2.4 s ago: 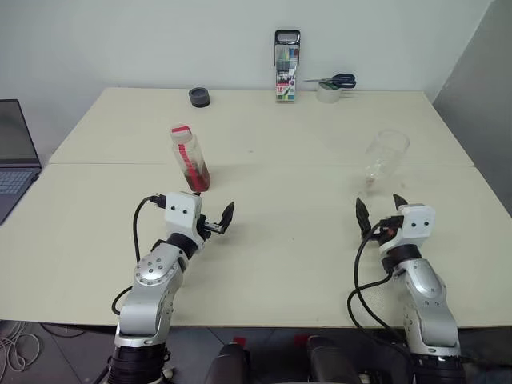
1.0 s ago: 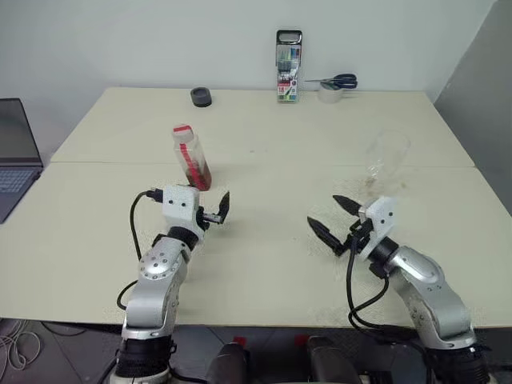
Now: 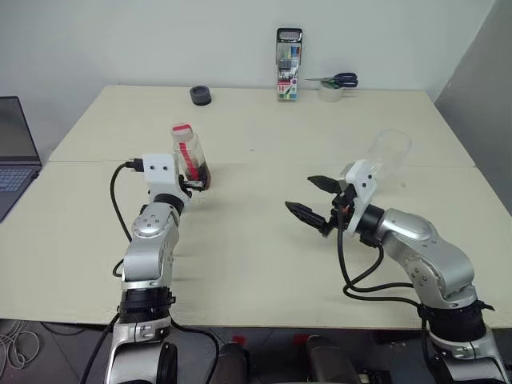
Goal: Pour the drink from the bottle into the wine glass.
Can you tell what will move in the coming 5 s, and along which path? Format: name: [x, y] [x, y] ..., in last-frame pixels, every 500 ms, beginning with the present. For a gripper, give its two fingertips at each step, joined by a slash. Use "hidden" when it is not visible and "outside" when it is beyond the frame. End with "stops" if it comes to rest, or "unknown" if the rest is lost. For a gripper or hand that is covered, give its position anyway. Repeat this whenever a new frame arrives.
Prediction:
clear plastic bottle with red stripe: [191, 160] [191, 160] [191, 159] [190, 158] [227, 172] [274, 189] [292, 197] [292, 196] [293, 196] [296, 191] [295, 191]
white bottle cap with red stripe: [182, 132] [182, 132] [182, 131] [182, 130] [223, 144] [274, 161] [295, 169] [295, 168] [295, 167] [299, 162] [299, 164]
left gripper: [170, 159]/[205, 164] [170, 141]/[204, 144] [173, 138]/[202, 140] [177, 139]/[199, 141] [224, 153]/[239, 161] [282, 170]/[290, 187] [306, 177]/[310, 196] [306, 177]/[310, 195] [306, 176]/[310, 194] [309, 172]/[314, 190] [309, 173]/[314, 191]
right gripper: [285, 202]/[307, 178] [283, 198]/[306, 174] [283, 196]/[307, 172] [285, 194]/[308, 170] [283, 185]/[309, 161] [280, 174]/[310, 150] [280, 173]/[308, 146] [286, 174]/[310, 145] [293, 176]/[312, 143] [278, 164]/[309, 140] [278, 161]/[298, 146]

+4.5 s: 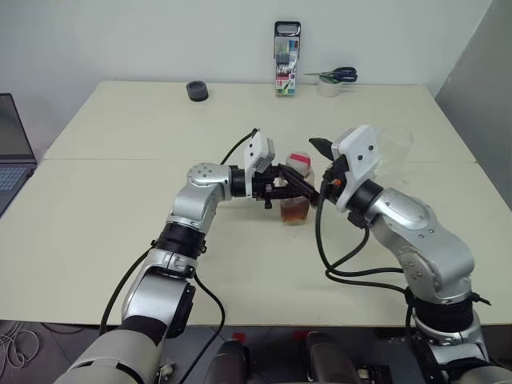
white bottle cap with red stripe: [299, 162] [299, 164] [303, 174] [298, 169] [300, 166] [301, 166] [298, 173] [297, 175] [297, 172] stops
left gripper: [309, 172]/[314, 190] [309, 173]/[314, 191] [311, 183]/[315, 201] [306, 179]/[310, 197] [308, 176]/[311, 195] [309, 177]/[313, 196] [306, 181]/[309, 199] stops
right gripper: [278, 164]/[309, 140] [278, 161]/[298, 146] [285, 182]/[292, 161] [284, 188]/[305, 160] [282, 168]/[315, 148] [284, 161]/[308, 150] [280, 173]/[294, 157] [279, 196]/[284, 161] [276, 188]/[290, 152] [277, 176]/[299, 144] [284, 178]/[306, 147]

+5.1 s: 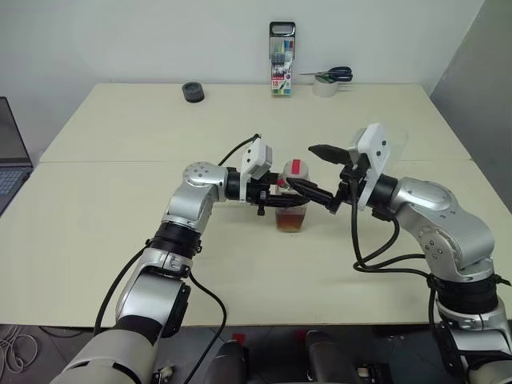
clear plastic bottle with red stripe: [292, 198] [289, 199] [289, 199] [290, 199] [290, 199] [290, 199] [290, 201] [290, 203] [281, 203] [234, 169] [180, 156]
white bottle cap with red stripe: [296, 170] [293, 172] [293, 172] [294, 172] [294, 172] [294, 172] [294, 173] [298, 170] [354, 184] [365, 230] hidden
left gripper: [306, 181]/[310, 200] [303, 181]/[307, 201] [303, 182]/[307, 201] [303, 182]/[307, 202] [304, 182]/[308, 202] [304, 182]/[308, 202] [304, 184]/[308, 203] [304, 187]/[307, 206] [294, 187]/[298, 205] [239, 150]/[250, 162] [174, 138]/[191, 142]
right gripper: [286, 178]/[308, 148] [298, 182]/[321, 151] [280, 179]/[303, 144] [276, 178]/[300, 144] [280, 177]/[304, 144] [283, 176]/[309, 145] [279, 186]/[301, 158] [285, 174]/[297, 156] [342, 185]/[357, 171] [354, 223]/[383, 202] [273, 206]/[298, 178]

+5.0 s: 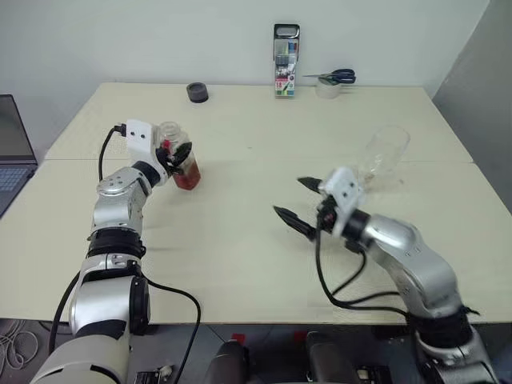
clear plastic bottle with red stripe: [180, 156] [174, 155] [174, 155] [178, 154] [173, 156] [173, 156] [166, 158] [169, 157] [170, 157] [168, 157] [182, 154]
white bottle cap with red stripe: hidden hidden hidden [366, 230] [362, 230] [362, 230] [355, 228] [359, 229] [360, 229] [357, 228] hidden
clear wine glass: [383, 161] [383, 161] [383, 161] [386, 162] [382, 161] [383, 158] [335, 158] [284, 166] [275, 167] [273, 167] [285, 167]
left gripper: [174, 138]/[191, 142] [162, 150]/[194, 155] [166, 174]/[200, 181] [205, 199]/[230, 217] [250, 190]/[266, 220] [254, 192]/[268, 222] [223, 189]/[243, 217] [204, 180]/[228, 206] [206, 169]/[231, 194] [195, 184]/[223, 203] [143, 187]/[176, 193]
right gripper: [273, 206]/[298, 178] [256, 204]/[279, 177] [270, 222]/[293, 196] [326, 201]/[359, 192] [350, 186]/[385, 182] [359, 177]/[376, 174] [316, 180]/[331, 174] [273, 189]/[287, 182] [263, 201]/[283, 186] [280, 230]/[298, 203] [271, 239]/[285, 202]

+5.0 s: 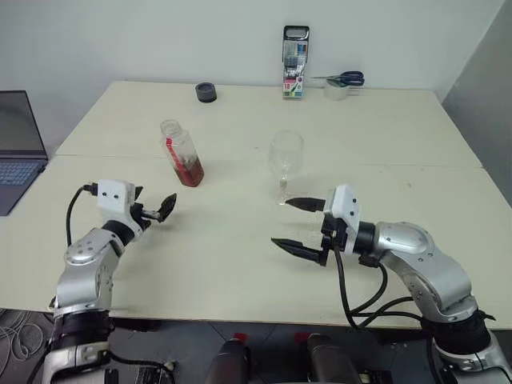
clear plastic bottle with red stripe: [182, 154] [181, 154] [180, 154] [179, 154] [179, 155] [230, 110] [241, 106] [250, 98] [251, 96] [251, 94] [252, 90]
left gripper: [143, 187]/[176, 193] [158, 164]/[188, 174] [162, 153]/[192, 162] [166, 144]/[198, 151] [174, 140]/[193, 146] [230, 100]/[250, 112] [246, 104]/[259, 96] [258, 104]/[266, 79] [260, 105]/[268, 81] [260, 103]/[269, 79] [261, 99]/[270, 75]
right gripper: [271, 239]/[285, 202] [270, 227]/[288, 192] [267, 219]/[285, 183] [265, 213]/[283, 175] [266, 213]/[285, 175] [286, 193]/[312, 162] [294, 187]/[320, 158] [306, 184]/[332, 154] [316, 182]/[342, 154] stops

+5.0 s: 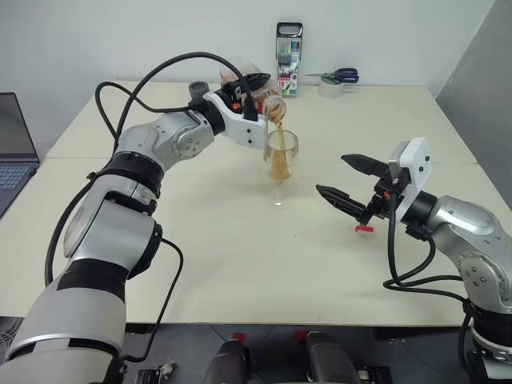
clear plastic bottle with red stripe: [252, 90] [250, 87] [250, 86] [250, 85] [250, 85] [250, 85] [251, 84] [228, 108] [178, 162] [174, 166] [173, 167]
left gripper: [261, 99]/[270, 75] [259, 97]/[269, 73] [259, 95]/[269, 71] [260, 94]/[270, 70] [260, 94]/[270, 70] [260, 94]/[270, 70] [261, 92]/[267, 67] [225, 96]/[244, 107] [166, 148]/[190, 153] [162, 163]/[194, 169] [158, 186]/[193, 191]
right gripper: [316, 186]/[341, 157] [313, 190]/[337, 159] [309, 191]/[333, 162] [307, 192]/[331, 162] [308, 194]/[333, 166] [307, 194]/[332, 166] [304, 193]/[330, 163] [288, 196]/[313, 163] [261, 213]/[282, 176] [257, 213]/[275, 177] [273, 221]/[295, 193]

